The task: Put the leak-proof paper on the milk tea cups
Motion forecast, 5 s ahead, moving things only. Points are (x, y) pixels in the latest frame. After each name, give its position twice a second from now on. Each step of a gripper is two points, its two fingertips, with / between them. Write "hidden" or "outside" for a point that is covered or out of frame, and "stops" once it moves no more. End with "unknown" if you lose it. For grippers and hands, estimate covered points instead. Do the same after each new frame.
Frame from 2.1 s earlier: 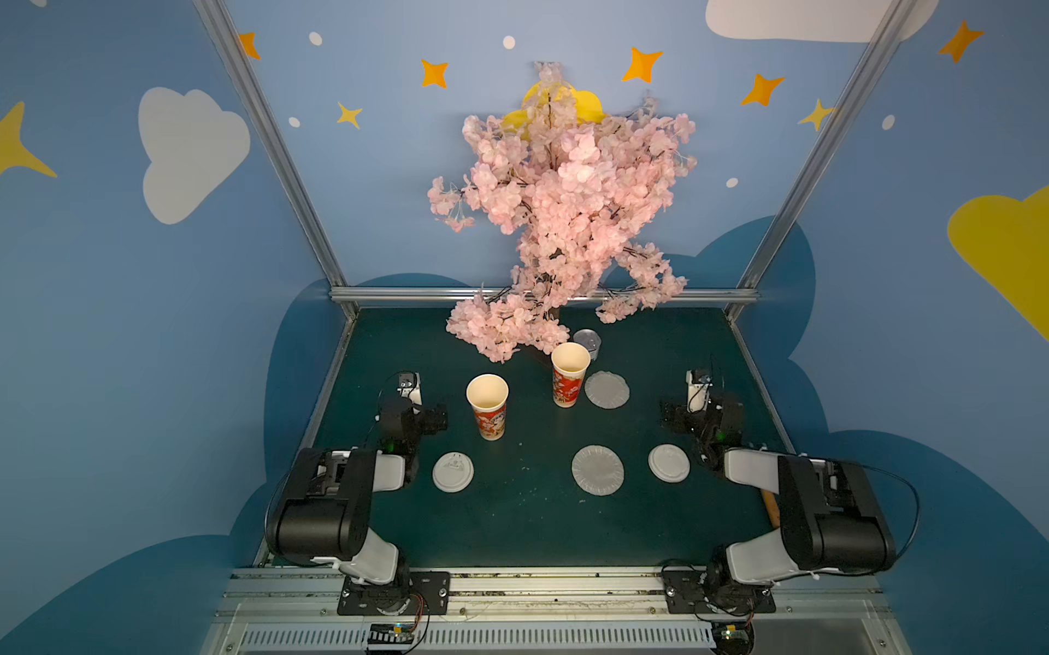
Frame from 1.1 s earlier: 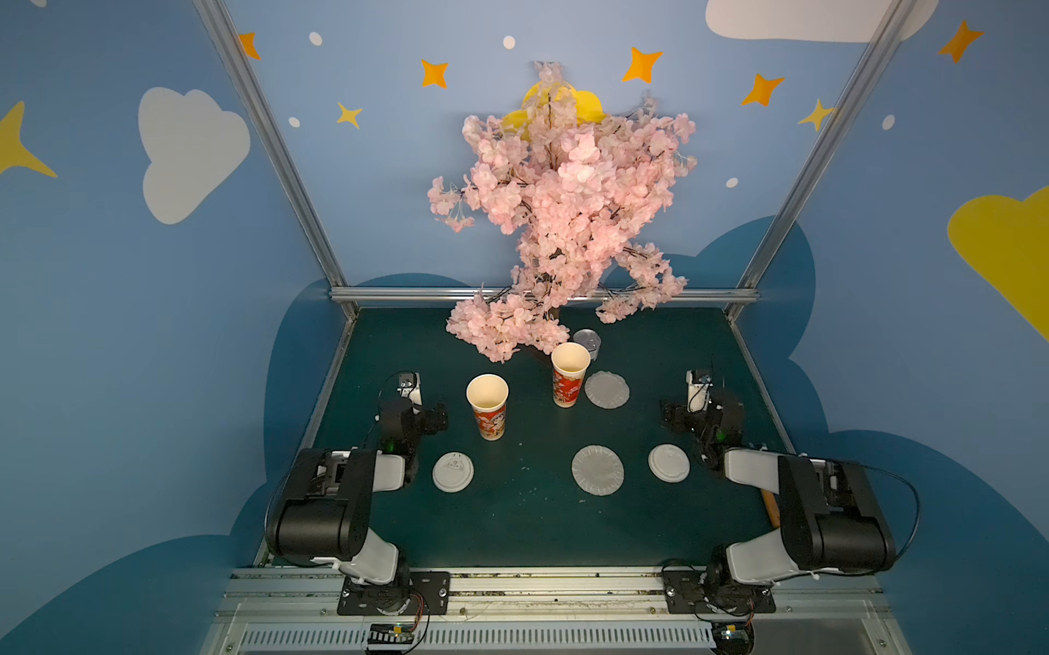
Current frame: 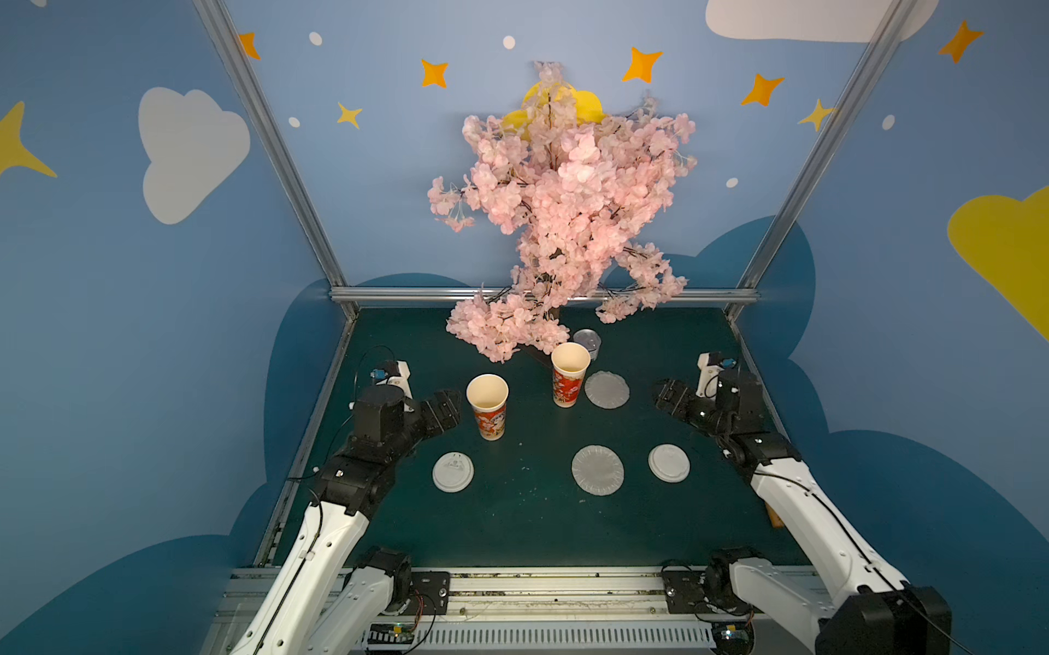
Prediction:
left gripper: (459, 421)/(451, 396) (465, 434)/(457, 411) (508, 486)/(506, 462) (544, 496)/(541, 476) (574, 496)/(572, 480) (584, 487)/(584, 471) (578, 481)/(578, 465) (576, 476)/(576, 459) (579, 471)/(579, 456) (582, 465)/(582, 452) (583, 458)/(584, 449)
right gripper: (656, 406)/(664, 383) (610, 437)/(613, 416) (601, 460)/(608, 449) (605, 462)/(610, 452) (605, 464)/(610, 454) (605, 468)/(610, 457) (610, 474)/(614, 462) stops

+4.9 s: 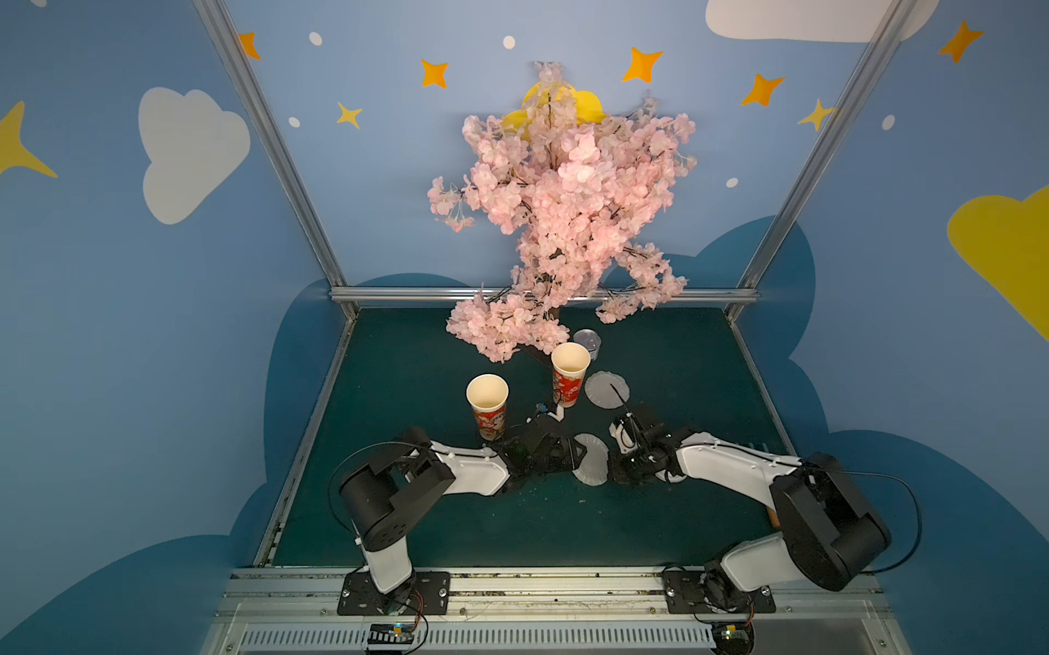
translucent round leak-proof paper: (588, 460) (588, 460) (585, 460) (536, 421) (494, 390) stops
left gripper: (584, 458)/(585, 449) (579, 457)/(580, 449) (572, 455)/(574, 449) (519, 422)/(521, 415) (474, 394)/(476, 388) (464, 393)/(465, 387) (464, 395)/(465, 388) (464, 396)/(465, 389) (463, 398)/(464, 391) (462, 400)/(462, 393) (461, 402)/(455, 390)
right gripper: (611, 480)/(610, 465) (611, 480)/(610, 465) (616, 477)/(615, 462) (596, 443)/(595, 420) (578, 415)/(576, 386) (569, 413)/(567, 385) stops

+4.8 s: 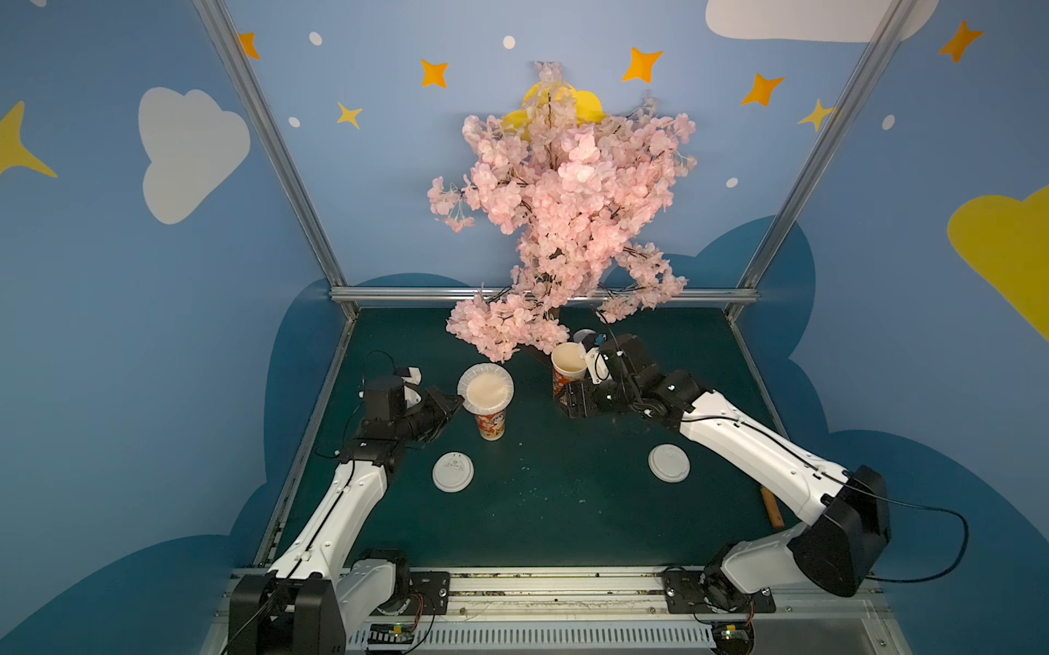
white plastic cup lid: (452, 472) (452, 472) (452, 472) (452, 472) (452, 472) (453, 472) (454, 472) (454, 472) (454, 472) (455, 460) (456, 433)
left gripper: (464, 401)/(461, 393) (457, 402)/(447, 385) (461, 431)/(450, 411) (473, 478)/(466, 460) (478, 480)/(463, 465) (480, 479)/(459, 464) (479, 479)/(456, 461) (479, 478)/(454, 460) (477, 479)/(453, 460) (475, 470)/(453, 450) (473, 445)/(454, 423)

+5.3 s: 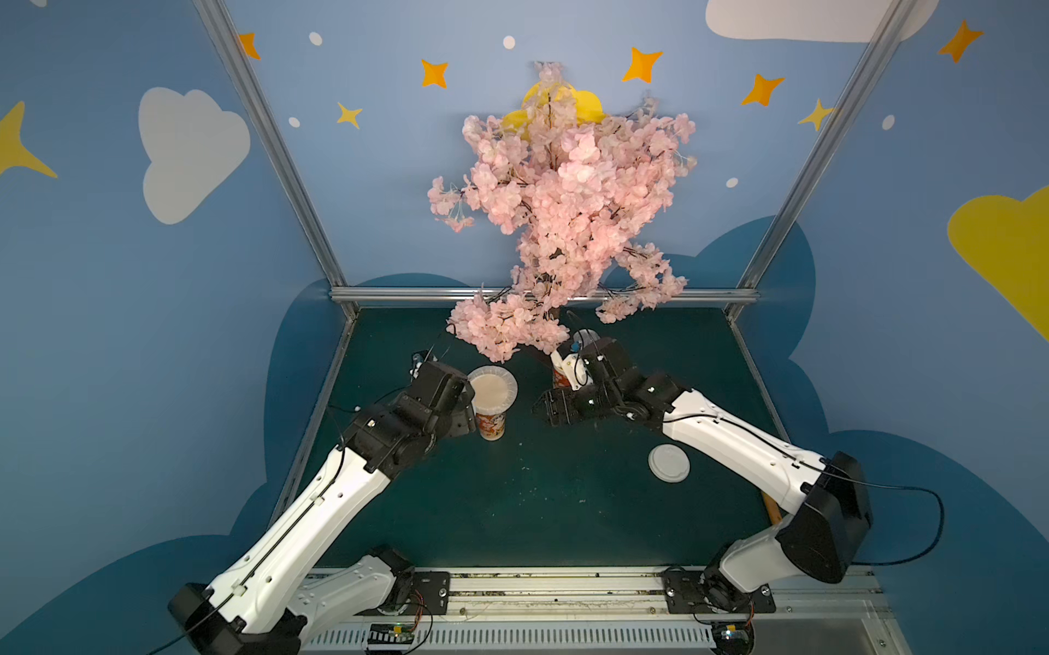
white plastic cup lid: (457, 416) (470, 405) (482, 394) (488, 390) stops
left gripper: (472, 431)/(454, 408) (484, 416)/(460, 400) (497, 401)/(466, 393) stops
right gripper: (546, 422)/(543, 395) (550, 422)/(547, 395) (554, 421)/(551, 395) (556, 422)/(553, 395) (557, 422)/(554, 395) (557, 422)/(553, 395) (556, 421)/(552, 395) (556, 420)/(552, 394) (556, 419)/(552, 393) (546, 409)/(543, 381) (520, 386)/(518, 360)

